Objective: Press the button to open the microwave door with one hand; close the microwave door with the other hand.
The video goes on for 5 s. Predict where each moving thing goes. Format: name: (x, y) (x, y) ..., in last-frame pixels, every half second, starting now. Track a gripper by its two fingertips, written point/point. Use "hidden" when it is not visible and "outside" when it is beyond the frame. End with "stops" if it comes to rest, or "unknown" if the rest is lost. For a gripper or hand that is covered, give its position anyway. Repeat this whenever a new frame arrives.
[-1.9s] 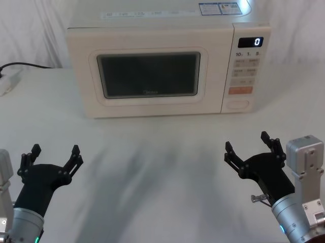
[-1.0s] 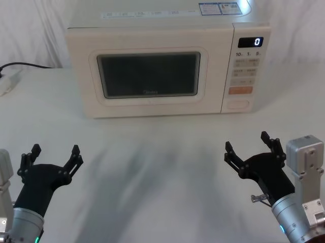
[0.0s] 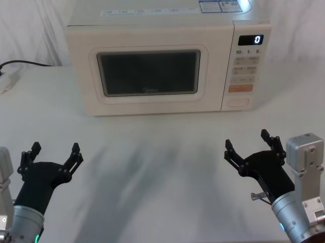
right gripper: (228, 141)/(264, 131) (231, 140)/(261, 132) (234, 139)/(257, 133) (238, 139)/(255, 135) (242, 139)/(252, 137) (245, 139)/(250, 138) (246, 133)/(250, 132) (247, 127)/(251, 126) (245, 118)/(248, 117) (242, 114)/(246, 113) (237, 109)/(241, 108)

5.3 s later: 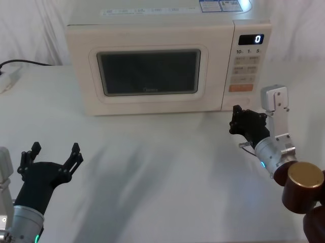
right gripper: (235, 107)/(238, 106) (234, 106)/(238, 105) (236, 106)/(239, 105) (237, 106)/(241, 105) (239, 105)/(242, 105) (242, 103)/(245, 103) (243, 101)/(246, 101) (241, 99)/(245, 99) (240, 98)/(243, 97) (238, 98)/(242, 97) (237, 98)/(240, 98)

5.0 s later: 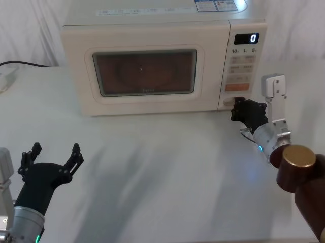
cream microwave door with window: (147, 70) (132, 99) (117, 120) (106, 124) stops
right gripper: (237, 98)/(240, 98) (235, 100)/(239, 99) (236, 101)/(239, 100) (238, 103)/(241, 102) (238, 110)/(241, 109) (238, 117)/(241, 116) (239, 120)/(243, 119) stops

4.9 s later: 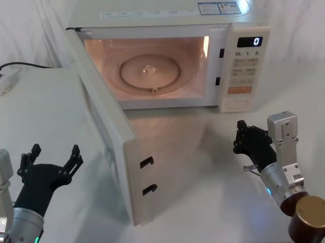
cream microwave door with window: (106, 124) (106, 124) (106, 124) (106, 124) (106, 124) (106, 124) (108, 123) (121, 117) (137, 103) (148, 91) (151, 82)
left gripper: (37, 146)/(76, 147) (37, 145)/(75, 146) (44, 143)/(69, 144) (51, 145)/(60, 145) (54, 144)/(58, 144) (63, 127)/(67, 127) (76, 104)/(80, 104) (100, 87)/(104, 88) (125, 77)/(129, 78) (141, 66)/(145, 67) (147, 53)/(151, 53)

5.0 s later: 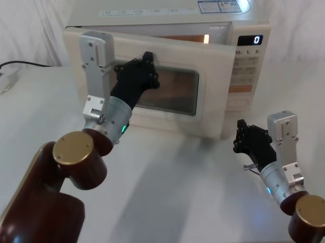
cream microwave door with window: (151, 82) (151, 76) (151, 73) stops
left gripper: (147, 53)/(151, 53) (152, 47)/(155, 47) (153, 44)/(156, 45) (153, 44)/(156, 44) (154, 43)/(158, 44) (155, 43)/(158, 43) (149, 52)/(152, 53) (130, 72)/(133, 72) (102, 100)/(106, 101) (86, 123)/(90, 123) (82, 126)/(86, 126)

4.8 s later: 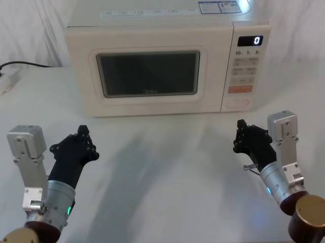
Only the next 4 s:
left gripper: (81, 127)/(85, 127) (82, 126)/(86, 126) (83, 125)/(87, 125) (83, 125)/(87, 125) (83, 125)/(87, 125) (83, 125)/(88, 125) (79, 124)/(93, 124) (74, 124)/(98, 125) (69, 126)/(103, 126)
right gripper: (239, 121)/(243, 120) (239, 120)/(243, 119) (239, 120)/(243, 119) (239, 120)/(243, 119) (236, 120)/(244, 118) (230, 121)/(250, 115) (226, 123)/(253, 115) (224, 125)/(255, 115) (224, 126)/(255, 116)

